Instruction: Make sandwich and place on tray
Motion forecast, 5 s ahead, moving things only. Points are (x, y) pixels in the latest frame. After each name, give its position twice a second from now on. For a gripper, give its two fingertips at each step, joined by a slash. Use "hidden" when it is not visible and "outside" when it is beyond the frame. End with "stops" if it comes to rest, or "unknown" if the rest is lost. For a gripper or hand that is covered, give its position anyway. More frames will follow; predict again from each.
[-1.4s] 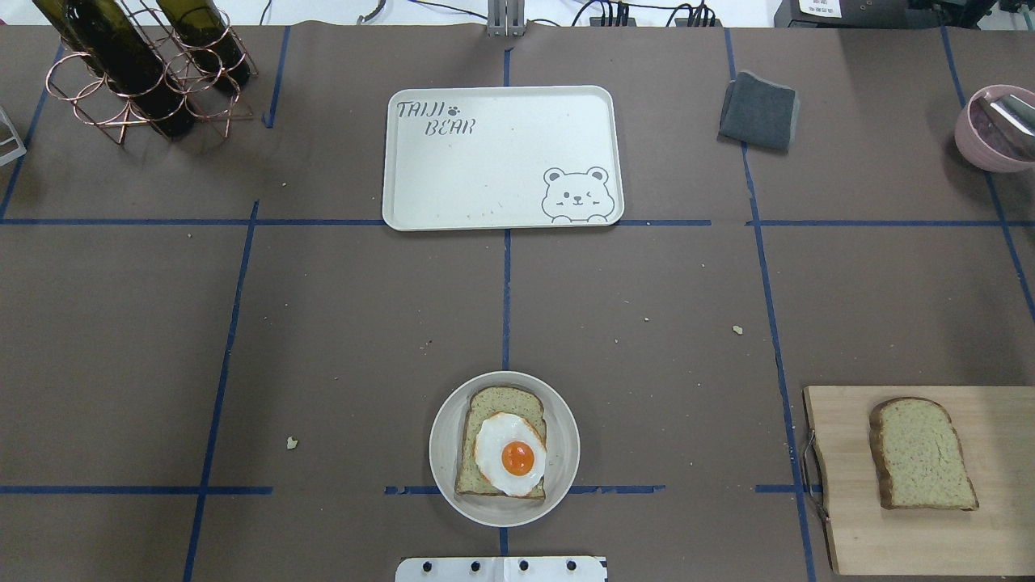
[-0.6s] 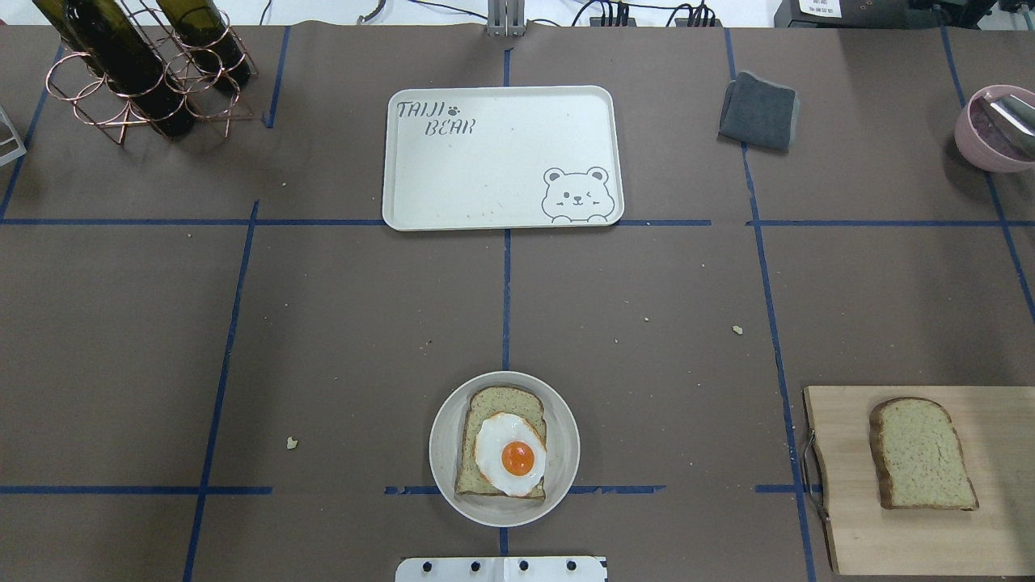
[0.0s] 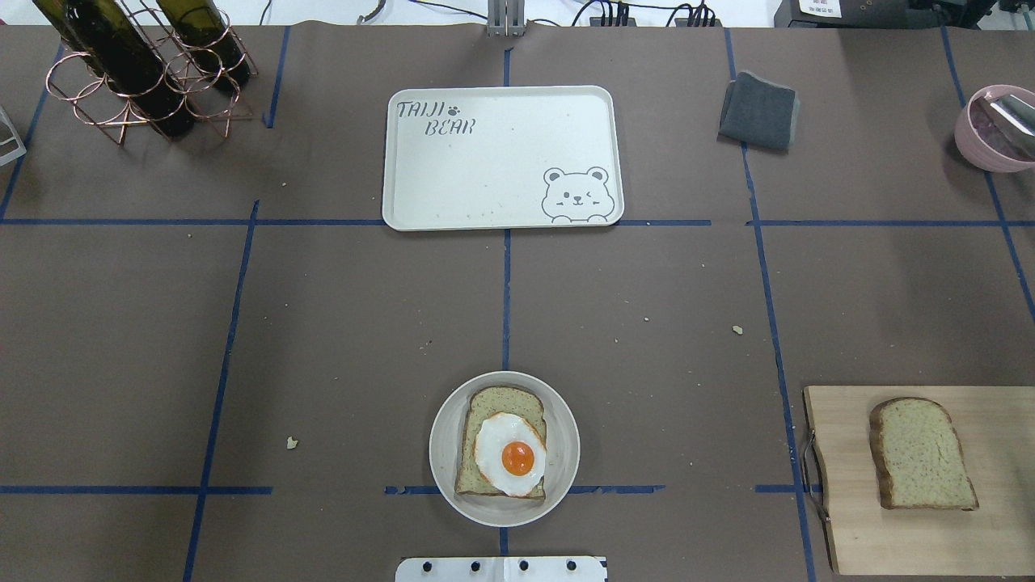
plain bread slice: (922, 454) (922, 454) (922, 454) (922, 454) (922, 454) (905, 458) (843, 453) (671, 416) (593, 423) (530, 437) (505, 443)
robot's right gripper: outside (957, 396)/(1008, 396) (938, 421)/(982, 420) (927, 432)/(966, 431) (931, 438)/(948, 437) (934, 439)/(938, 439) (870, 426)/(872, 426) (718, 392)/(721, 392) (547, 402)/(550, 402) (521, 420)/(524, 420) (534, 421)/(549, 420)

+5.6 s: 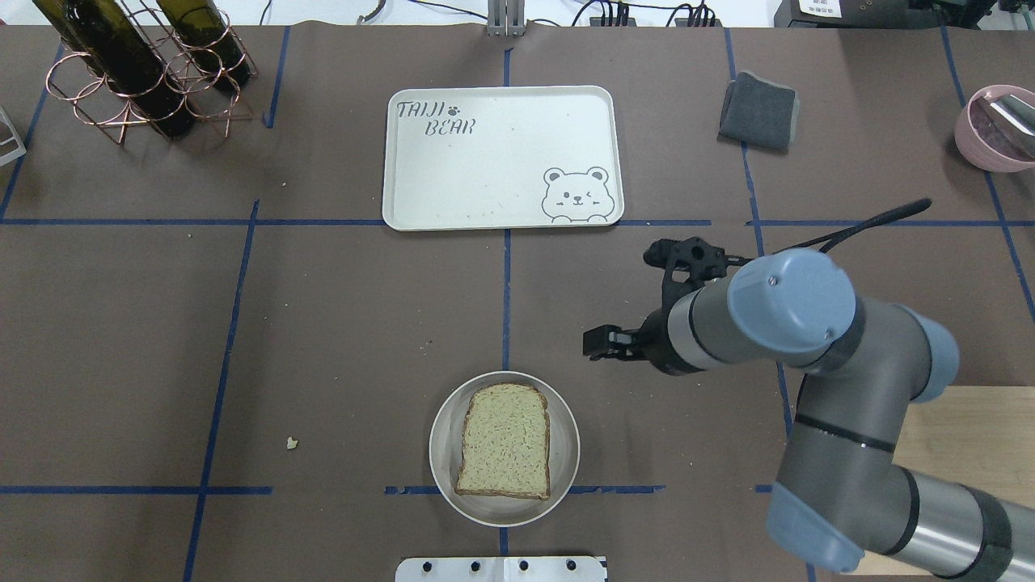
robot's left gripper: outside outside outside outside outside (58, 87)/(101, 131) (255, 250)/(305, 270) (360, 372)/(400, 376) (410, 428)/(448, 432) (429, 446)/(447, 448) (440, 436)/(443, 436)
robot's right gripper: (587, 359)/(649, 365) (697, 278)/(762, 279) (928, 264)/(995, 253) outside outside outside outside outside stops

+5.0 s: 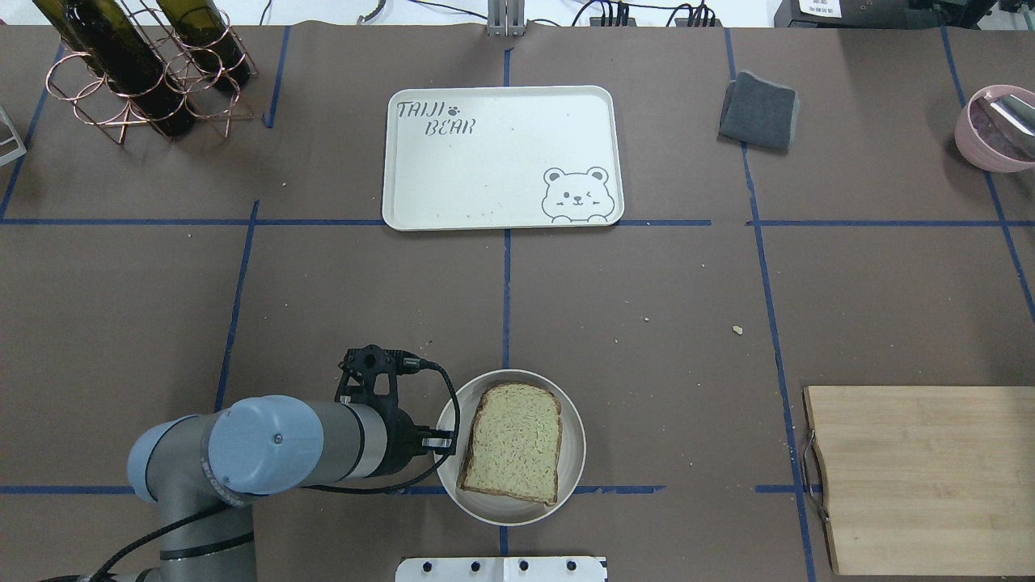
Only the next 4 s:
plain bread slice: (513, 443) (515, 317) (521, 194) (516, 150) (508, 147) stops
round white plate: (509, 448) (508, 325) (509, 202) (504, 162) stops
bread slice with egg topping: (508, 445) (508, 323) (509, 202) (505, 164) stops
robot's left gripper: (440, 436)/(443, 436) (439, 321)/(441, 321) (447, 183)/(450, 183) (442, 149)/(444, 149) (409, 138)/(438, 143) (284, 149)/(342, 169) (8, 176)/(73, 202) outside outside

